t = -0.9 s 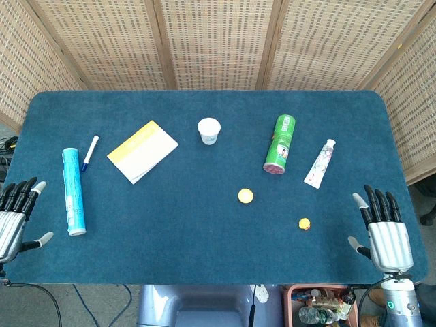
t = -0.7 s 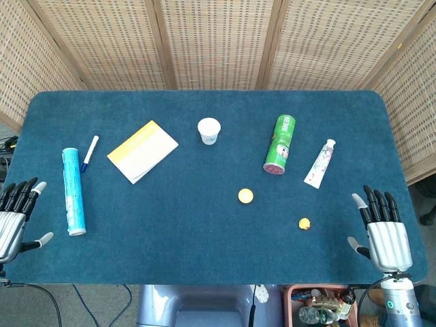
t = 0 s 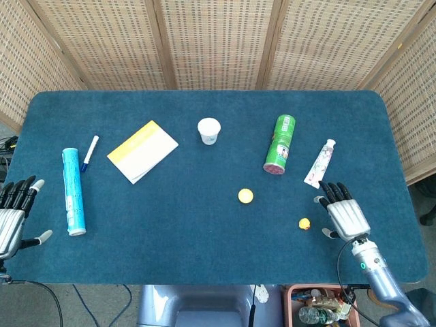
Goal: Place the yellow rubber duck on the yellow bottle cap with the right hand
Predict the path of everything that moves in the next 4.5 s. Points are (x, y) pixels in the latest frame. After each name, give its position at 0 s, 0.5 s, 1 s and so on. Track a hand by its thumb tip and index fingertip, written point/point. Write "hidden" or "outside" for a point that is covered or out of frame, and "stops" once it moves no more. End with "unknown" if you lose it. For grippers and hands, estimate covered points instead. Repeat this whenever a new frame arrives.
yellow rubber duck: (305, 223) (305, 223) (305, 223) (304, 222) (292, 217) (255, 199) (245, 195) stops
right robot hand: (324, 230)/(315, 200) (312, 229)/(305, 208) (305, 231)/(298, 215) (304, 228)/(300, 217) (293, 223)/(287, 213) (258, 205)/(250, 194) (248, 201)/(240, 190) (248, 204)/(233, 181) (269, 210)/(255, 175) (302, 215)/(294, 174)

